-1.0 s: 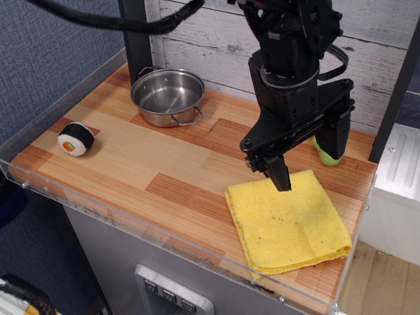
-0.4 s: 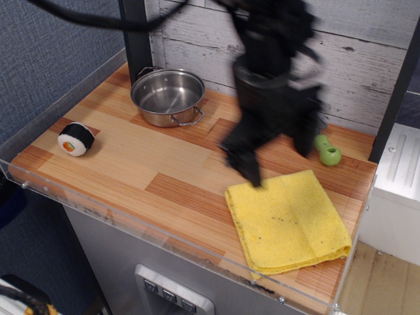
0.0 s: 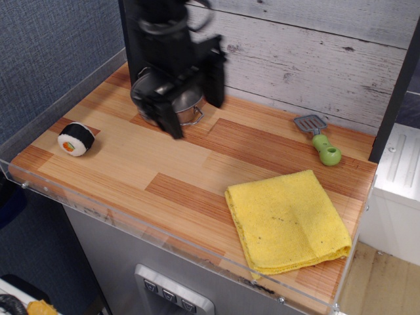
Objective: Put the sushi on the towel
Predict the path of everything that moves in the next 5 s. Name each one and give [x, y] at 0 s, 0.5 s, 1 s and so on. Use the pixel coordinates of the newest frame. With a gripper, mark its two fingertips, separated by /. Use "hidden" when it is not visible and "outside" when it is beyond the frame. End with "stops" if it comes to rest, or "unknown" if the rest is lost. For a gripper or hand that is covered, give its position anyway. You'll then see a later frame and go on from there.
toy sushi roll: [76, 139] [76, 139] [76, 139] [76, 139] [76, 139] [80, 134] [83, 108] [127, 89] [206, 122] [277, 174] [289, 211]
black robot gripper: [178, 138]/[217, 107] [116, 116]/[150, 84] [65, 125]/[95, 93] [63, 148]/[92, 120] [82, 164]/[105, 141] [86, 157]/[102, 139] [89, 132]/[105, 114] [131, 114]/[149, 94] [205, 150]/[230, 128] [271, 200]/[301, 182] [282, 237]/[312, 222]

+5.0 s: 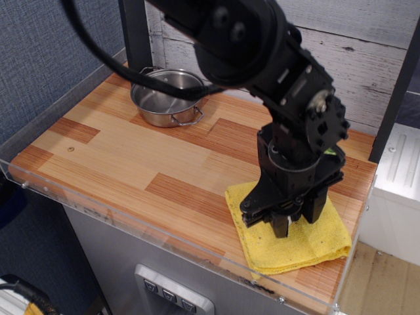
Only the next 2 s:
toy sushi roll: [289, 211] [284, 210] [278, 209] stops
black robot gripper: [282, 237]/[312, 222] [271, 239]/[309, 219] [261, 240]/[306, 215] [253, 215]/[302, 183] [249, 187]/[301, 148]

